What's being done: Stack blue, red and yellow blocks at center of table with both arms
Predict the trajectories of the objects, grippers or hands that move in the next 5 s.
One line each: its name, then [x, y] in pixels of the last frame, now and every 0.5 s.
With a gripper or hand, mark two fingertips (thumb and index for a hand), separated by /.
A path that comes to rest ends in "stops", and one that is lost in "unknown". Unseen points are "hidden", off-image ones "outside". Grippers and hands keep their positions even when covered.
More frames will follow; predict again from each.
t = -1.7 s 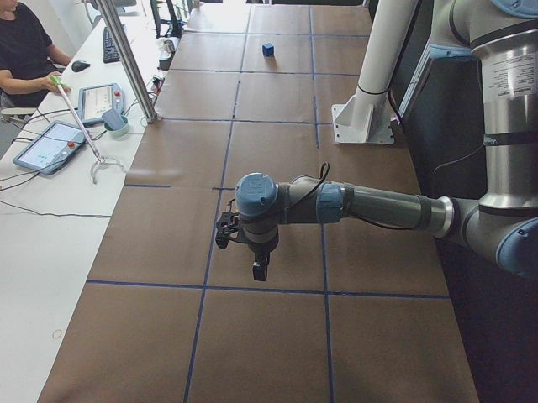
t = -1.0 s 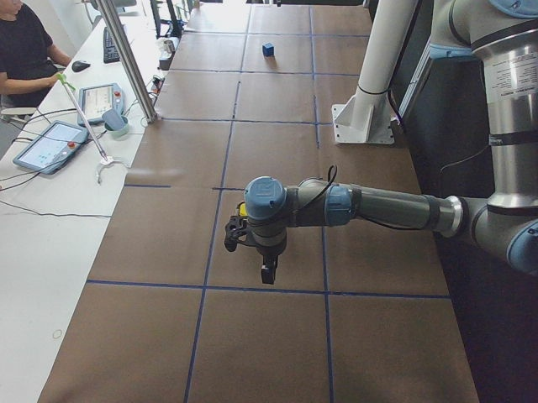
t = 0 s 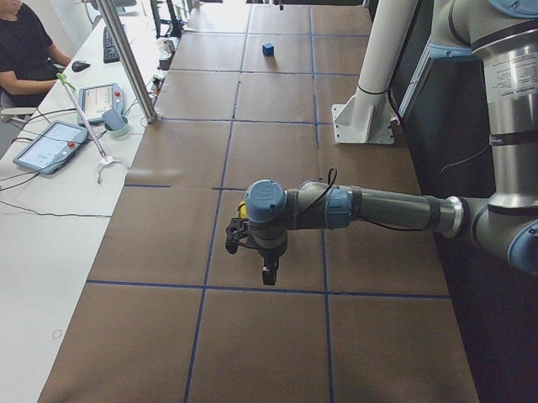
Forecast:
blue block: [268, 50] [268, 50] [268, 50] [268, 50] [268, 50] [268, 50] [267, 55] [264, 72] [262, 90] [265, 109] [266, 116]
robot's left gripper: [273, 279]/[278, 249] [271, 277]/[276, 247] [271, 275]/[277, 245] [270, 274]/[276, 244] [269, 272]/[275, 243] [270, 268]/[276, 239] [270, 266]/[276, 236] [269, 265]/[275, 236] [267, 261]/[274, 232] [265, 259]/[273, 230] [265, 257]/[273, 228]
robot's right gripper: [281, 11]/[276, 6] [277, 24]/[270, 18] [275, 35]/[266, 30] [274, 45]/[266, 39] [271, 48]/[263, 42] [272, 52]/[264, 46] [271, 54]/[267, 50] [263, 68]/[260, 64] [263, 102]/[264, 97] [265, 120]/[267, 113] [266, 122]/[268, 115]

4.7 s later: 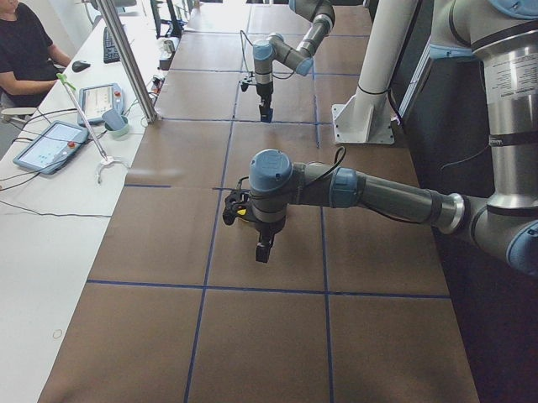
robot's left gripper: [265, 258]/[273, 229] [265, 256]/[273, 228] [265, 255]/[272, 227] [262, 239]/[270, 212] [264, 201]/[274, 180] [267, 195]/[282, 179] [263, 202]/[281, 190] [265, 202]/[283, 191] [269, 203]/[287, 192] [270, 207]/[287, 196] [273, 209]/[286, 201]
robot's right gripper: [266, 121]/[268, 114] [267, 122]/[269, 115] [267, 122]/[269, 114] [259, 96]/[262, 88] [256, 52]/[258, 48] [258, 49]/[260, 44] stops

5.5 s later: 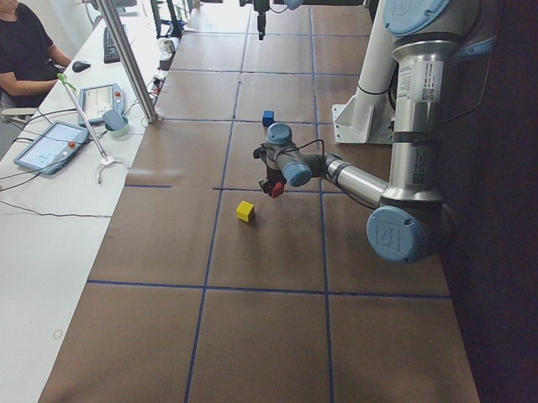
red block: [275, 188] [271, 141] [269, 121] [269, 115] [268, 108] stops
hand on the right: outside outside outside outside outside outside [85, 44]/[88, 44] outside outside outside [77, 53]/[80, 55]
robot's left gripper: [270, 193]/[281, 188] [265, 148]/[273, 140] [272, 117]/[276, 109] [272, 116]/[275, 109] [270, 114]/[271, 107] [270, 116]/[271, 109] [270, 116]/[271, 109] [269, 115]/[270, 108] [268, 116]/[269, 109] [268, 116]/[270, 107] [269, 109]/[271, 96]
robot's right gripper: [261, 41]/[263, 37] [262, 30]/[264, 26] [264, 26]/[265, 21] stops

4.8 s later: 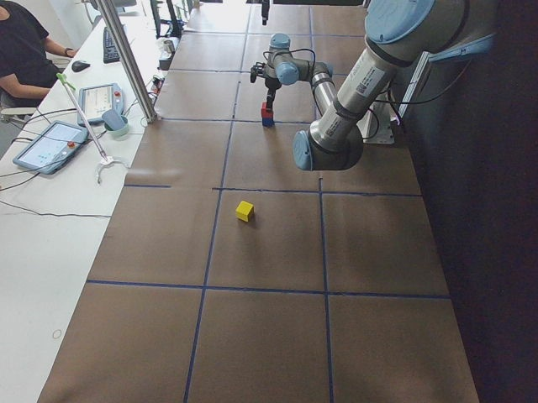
yellow block: [245, 211] [245, 211] [245, 211] [245, 211] [245, 211] [245, 211] [244, 211] [243, 211] [256, 157] [269, 113] [271, 102]
robot's left gripper: [268, 112]/[271, 100] [262, 112]/[266, 97] [242, 154]/[251, 139] [234, 203]/[244, 186] [239, 213]/[247, 194] [241, 217]/[248, 198] [242, 221]/[249, 202] [240, 218]/[245, 205] [244, 168]/[247, 158] [268, 117]/[270, 108] [269, 107]/[270, 99]

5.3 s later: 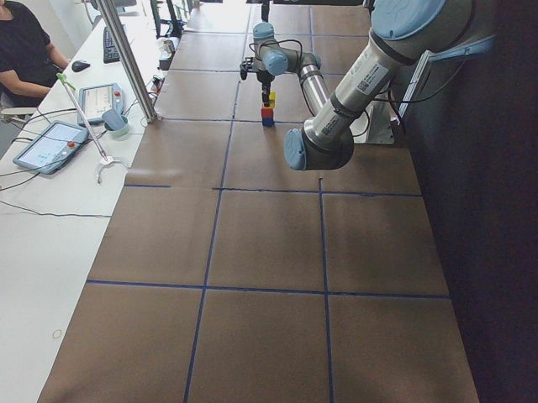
robot's left gripper: [266, 107]/[267, 99] [265, 107]/[265, 99] [265, 107]/[265, 99] [265, 107]/[265, 99] [266, 107]/[267, 100] [266, 104]/[267, 91] [259, 97]/[261, 82] [251, 129]/[258, 112] [233, 191]/[247, 172] [228, 268]/[237, 239] [232, 287]/[236, 256]
robot's right gripper: [264, 29]/[266, 24] [264, 29]/[266, 24] [264, 29]/[266, 24] [264, 29]/[266, 24] [264, 29]/[266, 24] [264, 29]/[266, 24] [264, 28]/[266, 23] [263, 20]/[264, 14] [265, 11]/[264, 5] [267, 4]/outside [269, 2]/outside

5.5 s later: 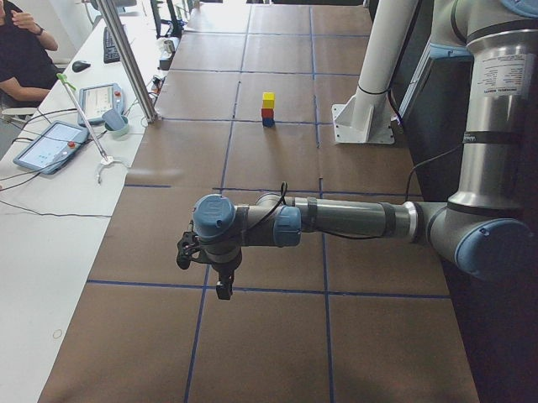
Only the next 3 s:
hand on the right: [14, 12]/[12, 16] [39, 30]/[34, 36] [74, 54]/[77, 56] outside outside outside outside
robot's left gripper: [230, 293]/[235, 262] [241, 287]/[246, 257] [247, 292]/[252, 262] [246, 295]/[250, 264] [241, 302]/[247, 272] [238, 305]/[245, 275] [232, 302]/[242, 273]

